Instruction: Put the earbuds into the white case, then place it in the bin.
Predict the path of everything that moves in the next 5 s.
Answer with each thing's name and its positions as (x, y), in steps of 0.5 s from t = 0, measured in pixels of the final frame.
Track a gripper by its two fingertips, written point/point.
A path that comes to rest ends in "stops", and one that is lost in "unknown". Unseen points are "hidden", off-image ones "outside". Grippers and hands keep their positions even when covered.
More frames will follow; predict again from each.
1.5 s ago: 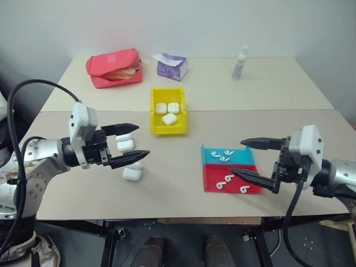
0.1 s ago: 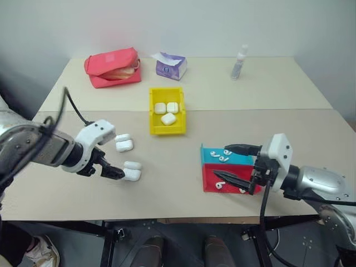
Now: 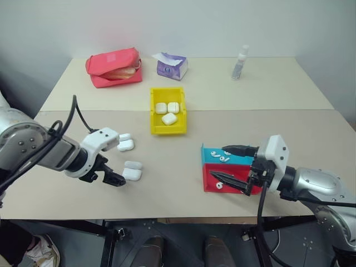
white earbud charging case: (132, 171) (132, 171) (132, 170) (130, 170) (125, 171) (119, 172) (119, 172) (119, 172) (119, 172) (120, 169) (120, 165)
left gripper: (119, 176)/(126, 182) (122, 173)/(132, 178) (124, 171)/(138, 174) (124, 167)/(139, 170) (114, 159)/(125, 162) (105, 151)/(111, 154) (113, 141)/(119, 140) (117, 175)/(121, 175) (114, 189)/(117, 190) (115, 182)/(117, 184) (114, 172)/(116, 174)
right gripper: (221, 148)/(210, 172) (220, 148)/(208, 171) (219, 148)/(206, 171) (218, 148)/(205, 171) (217, 151)/(204, 174) (216, 153)/(204, 176) (215, 151)/(204, 175) (215, 152)/(204, 176) stops

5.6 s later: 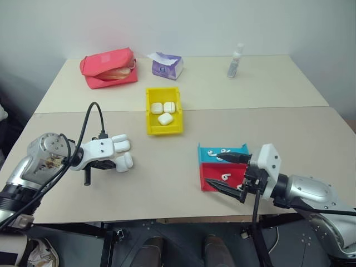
white earbud charging case: (124, 162) (124, 162) (124, 162) (124, 162) (124, 162) (142, 152) (164, 140) (184, 131) (190, 140) stops
left gripper: (114, 164)/(116, 166) (108, 151)/(107, 169) (116, 151)/(116, 173) (119, 152)/(121, 174) (122, 154)/(125, 175) (140, 146)/(145, 166) (164, 135)/(171, 156) (185, 127)/(194, 150) (191, 133)/(200, 160) stops
right gripper: (216, 155)/(204, 179) (216, 155)/(204, 179) (215, 156)/(204, 180) (215, 157)/(204, 182) (215, 159)/(204, 185) (223, 160)/(214, 185) (232, 162)/(226, 186) (242, 166)/(238, 187) (246, 175)/(247, 191) (242, 181)/(241, 193) (241, 183)/(240, 188)

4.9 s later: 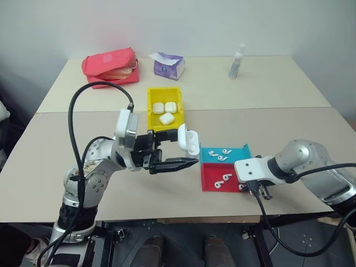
white earbud charging case: (189, 140) (191, 134) (197, 126) (197, 128) (189, 133) (191, 132) (189, 134) (189, 127) (195, 132) stops
white earbud: (243, 187) (238, 151) (226, 103) (211, 104) (207, 112) (203, 113) (201, 111) (199, 112) (197, 111) (197, 115) (199, 116)
left gripper: (190, 135)/(199, 161) (193, 129)/(201, 155) (198, 121)/(206, 147) (197, 122)/(205, 149) (190, 127)/(197, 154) (192, 125)/(200, 152) (190, 128)/(198, 155) (190, 121)/(197, 149) (196, 126)/(203, 153) (196, 125)/(204, 149) (197, 124)/(205, 148)
right gripper: (242, 185)/(241, 190) (237, 148)/(235, 154) (225, 98)/(220, 106) (210, 99)/(205, 106) (205, 108)/(201, 115) (201, 108)/(197, 116) (199, 106)/(194, 113) (198, 107)/(193, 115) (196, 105)/(191, 113) (196, 109)/(192, 116) (198, 110)/(194, 117)

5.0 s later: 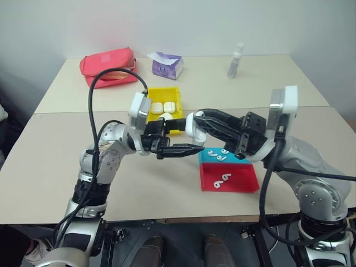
white earbud charging case: (196, 129) (196, 127) (195, 126) (194, 125) (192, 126) (191, 126) (190, 126) (190, 126) (190, 126) (191, 123) (195, 122)
white earbud: (199, 116) (199, 117) (199, 119) (198, 119) (196, 120) (194, 120) (193, 120) (193, 121) (192, 121) (194, 117) (199, 116)
white earbud: (226, 152) (226, 152) (226, 152) (226, 152) (224, 151) (222, 150) (222, 150) (221, 150) (221, 149) (222, 133) (228, 101)
left gripper: (197, 124)/(205, 148) (197, 123)/(204, 146) (196, 121)/(204, 145) (195, 120)/(203, 143) (194, 121)/(202, 144) (192, 122)/(201, 144) (192, 122)/(200, 144) (192, 122)/(200, 144) (191, 122)/(200, 144) (193, 118)/(201, 142) (196, 118)/(205, 141)
right gripper: (198, 110)/(194, 117) (212, 104)/(203, 118) (225, 99)/(213, 119) (232, 109)/(221, 133) (229, 128)/(223, 144) (224, 145)/(223, 154) (222, 146)/(222, 153) (221, 146)/(220, 152) (220, 146)/(220, 151) (221, 129)/(220, 136) (228, 95)/(225, 101)

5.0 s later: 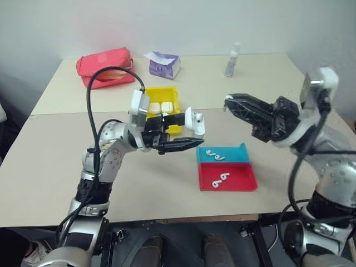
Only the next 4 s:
white earbud charging case: (195, 122) (199, 121) (198, 121) (197, 121) (203, 128) (207, 132) (190, 101) (172, 114) (172, 121)
white earbud: (199, 116) (202, 116) (201, 116) (201, 116) (206, 123) hidden hidden hidden hidden
white earbud: (228, 101) (209, 117) (201, 125) (201, 126) (207, 133) hidden hidden hidden hidden
left gripper: (196, 118)/(205, 141) (200, 117)/(208, 140) (200, 117)/(207, 140) (199, 118)/(207, 140) (204, 123)/(211, 145) (207, 124)/(214, 145) (188, 95)/(201, 110) (167, 106)/(177, 111) (152, 88)/(172, 101)
right gripper: (228, 95)/(225, 101) (209, 111)/(206, 117) (201, 117)/(198, 126) (206, 120)/(201, 134) (202, 100)/(201, 102) (188, 126)/(187, 129) (220, 114)/(219, 116) (209, 126)/(208, 128) (209, 130)/(208, 132)

